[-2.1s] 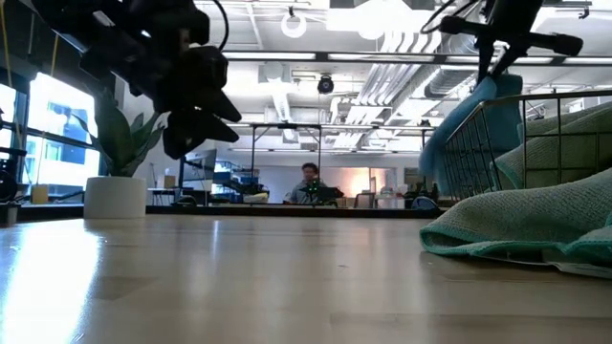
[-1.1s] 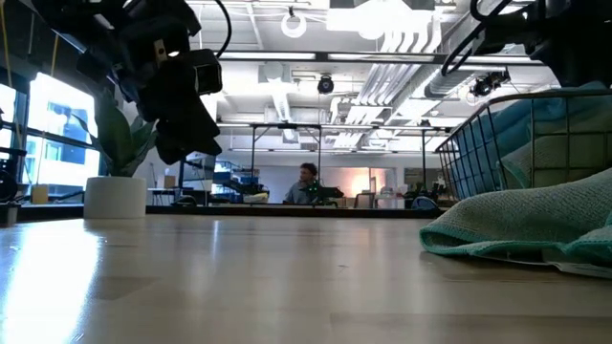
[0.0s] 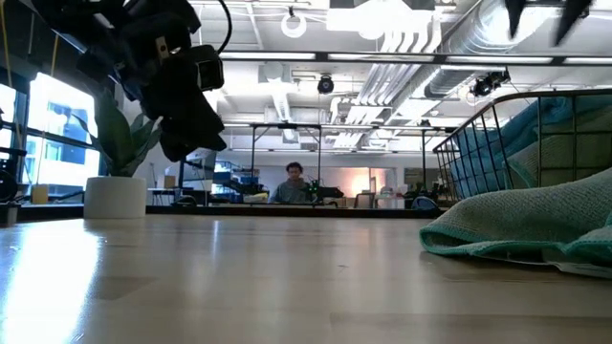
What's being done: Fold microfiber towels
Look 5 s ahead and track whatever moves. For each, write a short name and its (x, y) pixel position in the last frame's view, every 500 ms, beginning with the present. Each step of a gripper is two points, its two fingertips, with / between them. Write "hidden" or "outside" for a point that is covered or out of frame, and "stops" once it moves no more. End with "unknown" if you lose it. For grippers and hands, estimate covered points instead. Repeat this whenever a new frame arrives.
light green microfiber towel: (564, 226) (564, 226) (564, 226) (564, 226) (564, 226) (564, 226) (564, 226) (507, 222) (417, 215) (323, 208) (285, 204)
robot's left gripper: (226, 148)/(224, 133) (229, 139)/(228, 122) (248, 56)/(243, 29) outside outside (586, 30)/outside outside outside outside outside (173, 54)/(173, 45)
robot's right gripper: (517, 42)/(557, 48) outside/(506, 19) outside outside outside outside outside outside (331, 212)/(349, 212) (287, 138)/(305, 145) (284, 85)/(302, 95)

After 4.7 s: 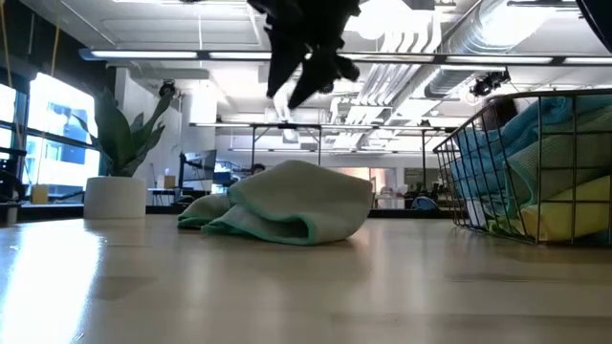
light green microfiber towel: (285, 204) (285, 204) (285, 204) (290, 205) (296, 206) (297, 190) (298, 174) (292, 161) (295, 158) (295, 156) (288, 156)
robot's left gripper: outside (146, 113)/(145, 107) (166, 157)/(165, 144) (191, 144)/(194, 130) (199, 143)/(205, 129) (211, 133)/(218, 118) (267, 59)/(270, 42) (263, 78)/(267, 65) (265, 69)/(266, 51) (272, 50)/(272, 48) (278, 36)/(278, 36)
robot's right gripper: (271, 96)/(290, 107) (301, 104)/(315, 110) (275, 154)/(277, 162) (277, 184)/(280, 192) (288, 187)/(289, 191) (287, 150)/(287, 151) (297, 99)/(297, 99) (277, 63)/(277, 63) (277, 65)/(277, 65) (279, 68)/(278, 69) (311, 52)/(311, 56)

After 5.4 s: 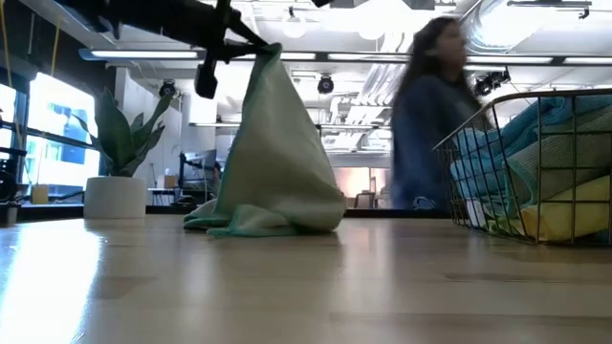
robot's left gripper: (274, 48)/(274, 48) (274, 36)/(274, 36) (278, 31)/(278, 31) (276, 29)/(276, 29) (274, 32)/(274, 32) (273, 34)/(273, 34) (271, 40)/(271, 40) (270, 45)/(270, 45) stops
robot's right gripper: outside/(315, 4) (295, 20)/(304, 22) (286, 28)/(296, 27) (300, 61)/(312, 61) (342, 46)/(349, 46) (303, 61)/(311, 72) (300, 108)/(311, 116) (285, 126)/(296, 130) (289, 130)/(301, 133) (293, 137)/(304, 140) (294, 173)/(306, 176)

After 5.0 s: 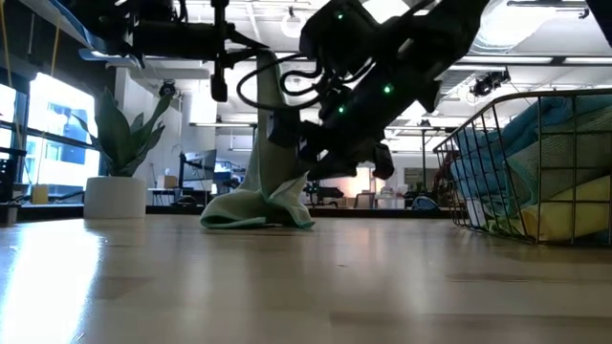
light green microfiber towel: (267, 166) (266, 166) (279, 144) (283, 113) (329, 105) (328, 105) (327, 104) (310, 114) (314, 117) (308, 133) (303, 147)
robot's left gripper: (268, 46)/(268, 46) (269, 45)/(269, 45) (270, 29)/(270, 29) outside outside outside outside (257, 2)/(257, 2) (251, 12)/(251, 12) (214, 61)/(214, 61) (212, 75)/(212, 75)
robot's right gripper: (294, 173)/(306, 176) (292, 183)/(298, 185) (301, 136)/(301, 136) (361, 48)/(361, 48) (393, 12)/(393, 12) (389, 14)/(389, 14) outside (374, 14)/(374, 14) (364, 21)/(364, 21) (357, 27)/(357, 27) (384, 82)/(384, 82)

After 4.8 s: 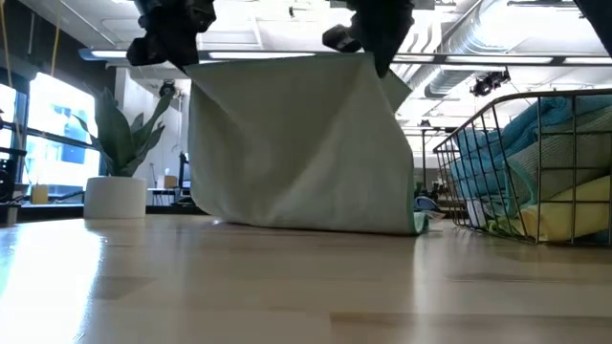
light green microfiber towel: (301, 145) (305, 146) (303, 138) (295, 153) (286, 174) (279, 187) (272, 219) (268, 236) (268, 236) (268, 236) (257, 238)
robot's left gripper: (198, 78)/(198, 78) (232, 72)/(232, 72) (234, 20)/(234, 20) (196, 105)/(196, 105) (150, 148)/(150, 148) (120, 158)/(121, 158) (76, 156)/(78, 145) (68, 153)/(30, 143) (100, 148)/(65, 140) (138, 180)/(122, 178) (98, 244)/(78, 246)
robot's right gripper: (381, 75)/(381, 75) (360, 76)/(360, 76) (360, 50)/(360, 50) (395, 116)/(395, 116) (399, 134)/(399, 134) (389, 125)/(389, 125) (402, 121)/(378, 146) (428, 180)/(418, 193) (541, 173)/(489, 189) (393, 221)/(400, 221) (386, 235)/(392, 233)

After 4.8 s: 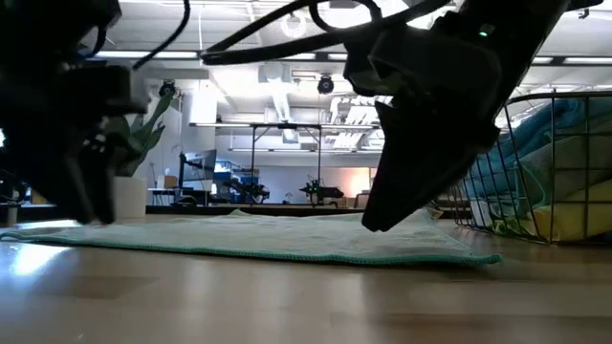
light green microfiber towel: (268, 236) (244, 240) (241, 240) (241, 240) (241, 240) (241, 240) (239, 240) (222, 235) (224, 237) (228, 244) (213, 202)
robot's left gripper: (119, 221)/(101, 222) (31, 248)/(4, 240) outside outside outside (16, 228)/outside (15, 233)/outside (18, 233)/outside outside outside outside
robot's right gripper: (371, 224)/(380, 226) (401, 245)/(403, 239) (428, 188)/(411, 191) (510, 229)/(476, 219) (506, 269)/(476, 253) (499, 279)/(484, 270) (472, 271)/(471, 271) (416, 221)/(416, 221) (429, 224)/(429, 224) (444, 230)/(444, 230) (417, 156)/(417, 156)

